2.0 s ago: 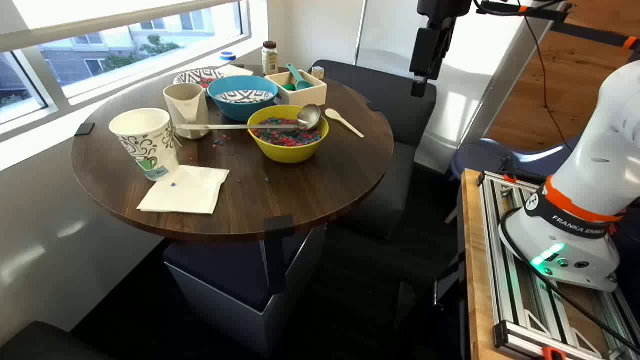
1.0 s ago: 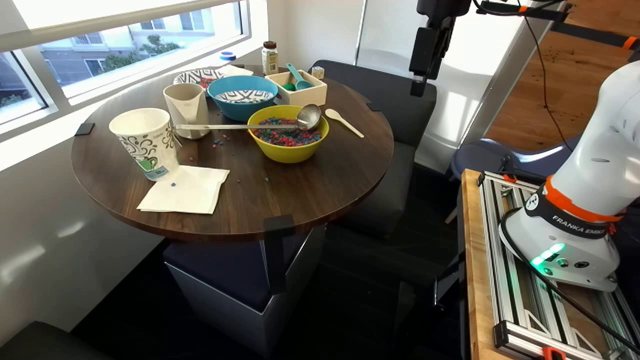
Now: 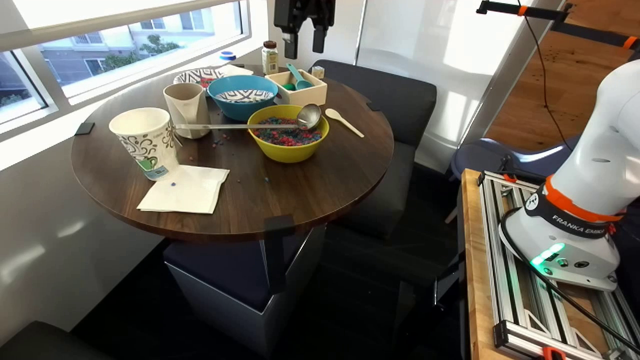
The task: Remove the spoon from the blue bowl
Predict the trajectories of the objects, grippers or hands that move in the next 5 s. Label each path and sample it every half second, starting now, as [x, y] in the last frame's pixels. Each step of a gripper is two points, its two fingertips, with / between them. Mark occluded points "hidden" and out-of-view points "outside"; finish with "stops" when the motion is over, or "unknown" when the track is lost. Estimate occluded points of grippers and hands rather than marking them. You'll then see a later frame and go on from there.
gripper: [318, 54]/[294, 60] [296, 49]/[272, 53] [290, 47]/[265, 50] [271, 69]/[245, 73] [256, 84]/[234, 88] [253, 96]/[238, 98] [259, 97]/[239, 101] [261, 94]/[243, 97] [266, 96]/[247, 101] [262, 98]/[247, 101] [255, 101]/[250, 102]

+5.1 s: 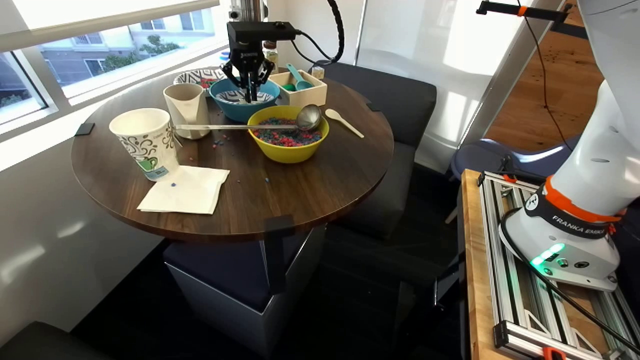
cream plastic spoon: [249, 101] [258, 81] [268, 61] [281, 46] [305, 44] [342, 66] [360, 76] [358, 78] [356, 88] [358, 102] [354, 112]
gripper: [255, 101]/[250, 102] [253, 96]/[248, 96] [257, 68]/[252, 69] [285, 40]/[281, 41] [308, 41]/[304, 41] [349, 67]/[345, 67] [363, 74]/[360, 75] [358, 71]/[355, 71] [361, 89]/[357, 90] [362, 101]/[359, 102] [357, 111]/[354, 113]

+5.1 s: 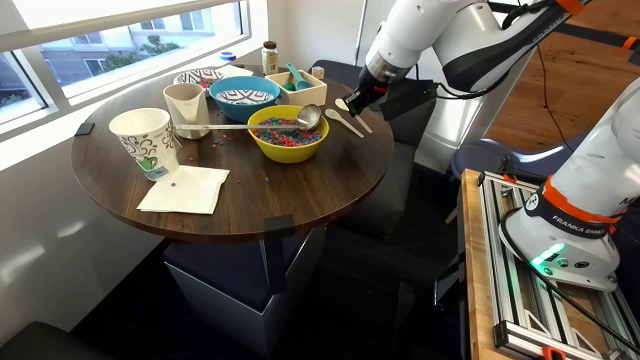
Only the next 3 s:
cream plastic spoon: [352, 114] [344, 119] stops
gripper: [355, 112]/[351, 114] [346, 116]/[343, 118] [341, 119]/[338, 121] [345, 111]/[330, 119] [341, 93]/[316, 103] [327, 89]/[305, 99] [343, 18]/[322, 25]

